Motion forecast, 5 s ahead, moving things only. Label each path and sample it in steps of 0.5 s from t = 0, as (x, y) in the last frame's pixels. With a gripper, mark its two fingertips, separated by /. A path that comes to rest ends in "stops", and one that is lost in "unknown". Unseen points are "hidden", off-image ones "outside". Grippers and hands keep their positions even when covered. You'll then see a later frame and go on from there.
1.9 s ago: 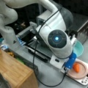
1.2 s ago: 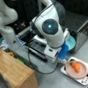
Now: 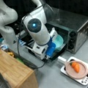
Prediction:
teal bowl: (55, 41) (54, 40) (53, 39) (52, 39) (51, 38) (51, 36) (51, 35) (51, 34) (52, 34) (52, 35) (51, 36)
gripper: (50, 49)/(50, 48) (48, 47)/(48, 47) (48, 47)/(48, 47) (47, 47)/(47, 46) (47, 45)/(47, 44) (46, 43)/(47, 43) (47, 40)/(47, 40) (48, 40)/(48, 40) (49, 39)/(49, 39) (48, 42)/(50, 37) (47, 44)/(51, 35)

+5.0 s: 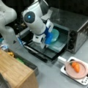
teal bowl: (51, 36) (51, 36) (50, 36) (50, 37) hidden hidden (50, 37) stops
gripper: (47, 44)/(51, 35) (46, 43)/(51, 34) (47, 43)/(52, 33) (49, 43)/(55, 34) (51, 44)/(58, 36) (55, 45)/(62, 37) (56, 48)/(64, 40) (60, 50)/(68, 42) (63, 51)/(71, 43) (64, 54)/(73, 46) (69, 61)/(78, 53)

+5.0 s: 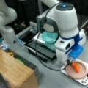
gripper: (69, 61)/(78, 53) (74, 62)/(82, 54) (74, 63)/(82, 55) (74, 64)/(82, 56) (74, 64)/(81, 56) (73, 66)/(80, 58) (72, 67)/(80, 59) (72, 69)/(80, 61) (72, 69)/(80, 62) (71, 70)/(79, 62) (71, 71)/(78, 63)

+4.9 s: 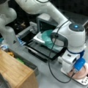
orange toy carrot: (75, 67) (75, 67) hidden hidden hidden hidden hidden hidden (75, 57) (73, 53) (69, 50)
gripper: (71, 71)/(78, 63) (71, 71)/(78, 63) (73, 71)/(79, 64) (75, 70)/(78, 66) (75, 69)/(78, 66) (74, 67)/(78, 63) (73, 64)/(77, 61) (73, 63)/(76, 59) (72, 59)/(77, 56) (70, 53)/(75, 51) (65, 51)/(71, 49)

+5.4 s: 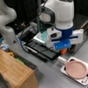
orange toy carrot: (64, 49) (60, 45) (56, 41) (53, 38) (49, 36) (44, 34) (41, 32) (42, 31) (43, 30) (44, 29) (45, 30)
gripper: (60, 50)/(67, 50) (56, 46)/(63, 46) (51, 39)/(57, 39) (50, 38)/(55, 39) (47, 36)/(52, 37) (41, 34)/(46, 35) (39, 33)/(43, 34) (41, 31)/(45, 32) (43, 29)/(47, 30) (43, 29)/(47, 30) (44, 30)/(48, 31)

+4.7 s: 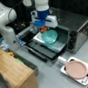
teal bowl: (50, 37) (50, 37) (50, 37) (49, 37) (48, 37) (47, 38) stops
orange toy carrot: (45, 29) (46, 31) (47, 33) (47, 34) (46, 39) (45, 39) stops
gripper: (43, 29)/(47, 30) (44, 31)/(48, 33) (45, 33)/(49, 34) (45, 34)/(49, 35) (43, 33)/(52, 35) (43, 33)/(52, 36) (44, 33)/(52, 36) (45, 33)/(54, 35) (46, 33)/(55, 35) (47, 33)/(56, 35) (48, 35)/(59, 35)

